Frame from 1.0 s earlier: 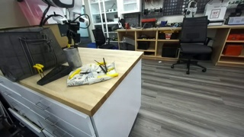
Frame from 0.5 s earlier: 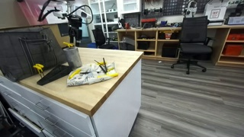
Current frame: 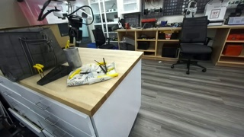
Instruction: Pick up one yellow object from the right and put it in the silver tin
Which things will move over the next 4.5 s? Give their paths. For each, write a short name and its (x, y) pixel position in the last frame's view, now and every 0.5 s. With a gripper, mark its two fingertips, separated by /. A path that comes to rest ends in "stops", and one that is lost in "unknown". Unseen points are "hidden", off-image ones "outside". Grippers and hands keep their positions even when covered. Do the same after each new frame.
gripper: (77, 47)/(72, 44) (78, 42)/(71, 38) (71, 34)/(61, 31) (67, 38)/(53, 34) (71, 38)/(57, 36) (70, 26)/(55, 25) (51, 19)/(34, 13) (29, 7)/outside (38, 7)/(19, 2) (59, 17)/(44, 15)

